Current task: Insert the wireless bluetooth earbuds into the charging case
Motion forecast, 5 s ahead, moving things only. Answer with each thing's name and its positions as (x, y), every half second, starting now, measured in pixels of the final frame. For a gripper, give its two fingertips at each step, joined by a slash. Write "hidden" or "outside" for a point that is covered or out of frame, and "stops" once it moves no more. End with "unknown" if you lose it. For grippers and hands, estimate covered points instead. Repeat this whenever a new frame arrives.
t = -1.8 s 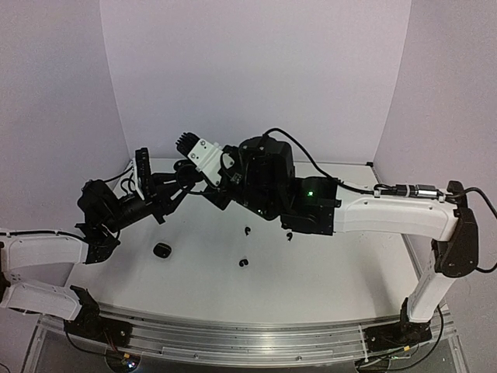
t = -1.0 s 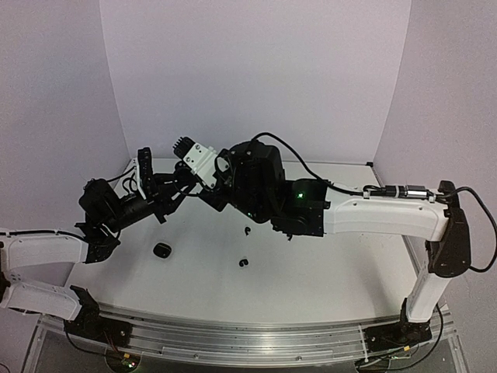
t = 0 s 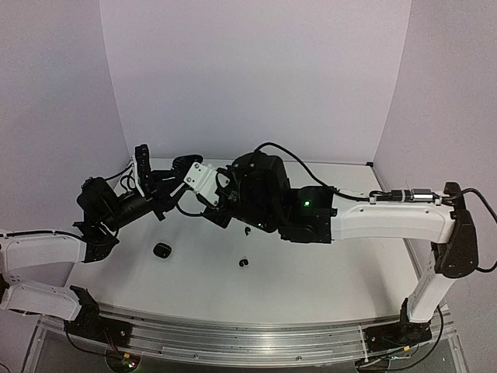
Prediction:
black clip earbud: hidden (188, 176) (187, 175) (180, 170) (174, 167) (173, 167) (173, 168) stops
robot's left gripper: (188, 172)/(191, 178) (192, 181)/(195, 187) (195, 182)/(196, 187) (185, 175)/(187, 180) (180, 172)/(182, 177) (179, 172)/(181, 177) (179, 173)/(181, 178) stops
robot's right gripper: (194, 187)/(197, 181) (197, 178)/(213, 148) (201, 197)/(212, 163) (234, 183)/(251, 168) (233, 230)/(247, 225) (242, 260)/(249, 256) (242, 260)/(248, 257) (242, 262)/(245, 261) (242, 266)/(247, 264) (243, 267)/(245, 266) (244, 267)/(244, 267)

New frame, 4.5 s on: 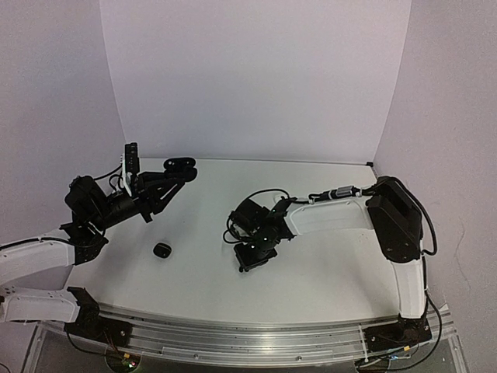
black clip earbud: (244, 269) (244, 271) (243, 266) (229, 217) (210, 167) (182, 161) (166, 158) (168, 161) hidden hidden hidden
robot's right gripper: (243, 267)/(246, 266) (244, 267)/(244, 267) (245, 269)/(245, 269) (246, 256)/(246, 256) (212, 151)/(212, 151) (168, 145)/(168, 145) (167, 151)/(167, 151) (169, 155)/(169, 155) (172, 161)/(172, 161) (171, 166)/(174, 163) (170, 172)/(177, 162)

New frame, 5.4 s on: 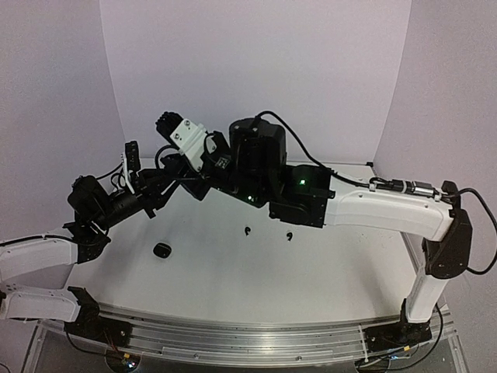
black oval charging case: (179, 166) (186, 181) (190, 192) (191, 194) (188, 183) (185, 174) (182, 169) (182, 169) (225, 161) (274, 172) (311, 195)
robot's left gripper: (178, 171)/(181, 175) (185, 184)/(187, 191) (189, 194)/(190, 203) (189, 195)/(191, 203) (188, 186)/(188, 190) (185, 175)/(183, 179) (184, 173)/(183, 177) (184, 173)/(183, 177) (182, 170)/(189, 180) (177, 183)/(193, 196) (190, 183)/(204, 199)
robot's right gripper: (164, 159)/(178, 140) (206, 114)/(221, 107) (192, 172)/(203, 163) (193, 180)/(205, 169) (211, 159)/(231, 145) (196, 174)/(204, 166) (189, 171)/(193, 166) (187, 169)/(189, 167) (200, 172)/(202, 170) (312, 163)/(315, 164) (314, 193)/(316, 195)

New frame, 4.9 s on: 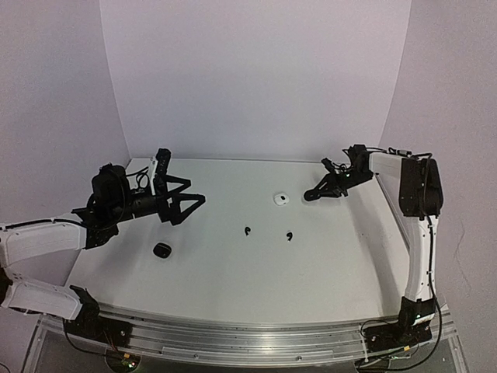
black gold-trimmed charging case: (162, 250) (162, 250) (162, 250) (162, 250) (162, 250) (162, 250) (162, 250) (162, 250) (163, 251) (169, 221) (178, 194)
robot's left gripper: (189, 183)/(203, 199) (191, 184)/(205, 200) (192, 184)/(205, 200) (192, 185)/(205, 201) (192, 185)/(205, 201) (162, 192)/(166, 220) (162, 232)/(149, 258) (166, 244)/(155, 261) (167, 247)/(160, 258) (170, 223)/(165, 235) (187, 172)/(186, 188)
robot's right gripper: (314, 192)/(317, 193) (310, 193)/(312, 195) (312, 192)/(316, 195) (311, 190)/(317, 195) (315, 189)/(325, 195) (318, 161)/(336, 165) (276, 163)/(297, 156) (262, 176)/(284, 166) (261, 176)/(283, 166) (239, 175)/(263, 171) (185, 177)/(206, 178)

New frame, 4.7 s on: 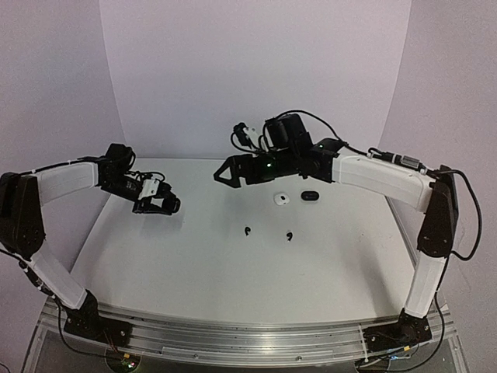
black gold-trimmed charging case: (172, 205) (182, 188) (188, 173) (190, 161) (191, 149) (186, 152) (183, 154) (180, 154) (178, 153) (182, 164) (183, 173)
robot's left gripper: (175, 198)/(171, 213) (188, 170)/(187, 186) (188, 168)/(187, 185) (183, 157)/(182, 192) (179, 161)/(173, 178) (185, 157)/(180, 170) (185, 161)/(183, 168) (185, 160)/(182, 169) (185, 160)/(182, 167) (187, 170)/(185, 176) (187, 178)/(185, 185)
robot's right gripper: (215, 177)/(238, 174) (184, 178)/(201, 180) (187, 179)/(189, 179) (197, 183)/(199, 182) (202, 151)/(204, 148) (190, 161)/(192, 157) (189, 160)/(191, 156) (187, 160)/(189, 156) (183, 159)/(185, 155) (182, 168)/(196, 147) (183, 171)/(197, 152)

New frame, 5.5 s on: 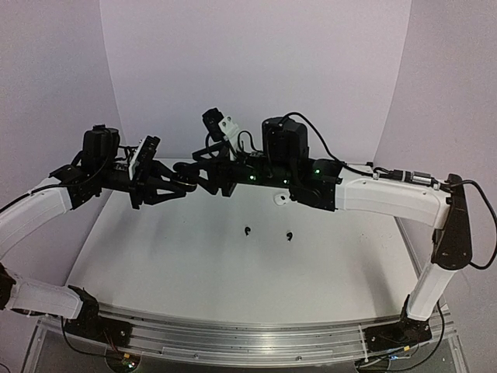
black gold-trimmed charging case: (185, 178) (185, 179) (186, 186) (186, 197) (186, 208) (186, 211) (185, 210) (185, 210) (185, 210) (185, 207) (186, 205)
black stemmed earbud: (290, 236) (290, 236) (290, 236) (290, 236) (290, 236) (290, 236) (290, 236) (290, 236) (291, 236) (286, 226) (282, 218)
robot's left gripper: (187, 184)/(185, 192) (187, 187)/(185, 194) (188, 191)/(186, 197) (187, 206)/(186, 212) (187, 215)/(188, 222) (187, 216)/(188, 223) (187, 216)/(188, 223) (187, 216)/(188, 223) (187, 216)/(188, 223) (187, 215)/(188, 223) (186, 198)/(189, 205)
robot's right gripper: (183, 170)/(194, 157) (183, 171)/(195, 162) (180, 171)/(192, 162) (220, 132)/(236, 136) (266, 208)/(288, 209) (282, 228)/(299, 228) (283, 233)/(295, 233) (286, 233)/(292, 233) (287, 234)/(293, 234) (288, 234)/(292, 234) (245, 169)/(248, 168)

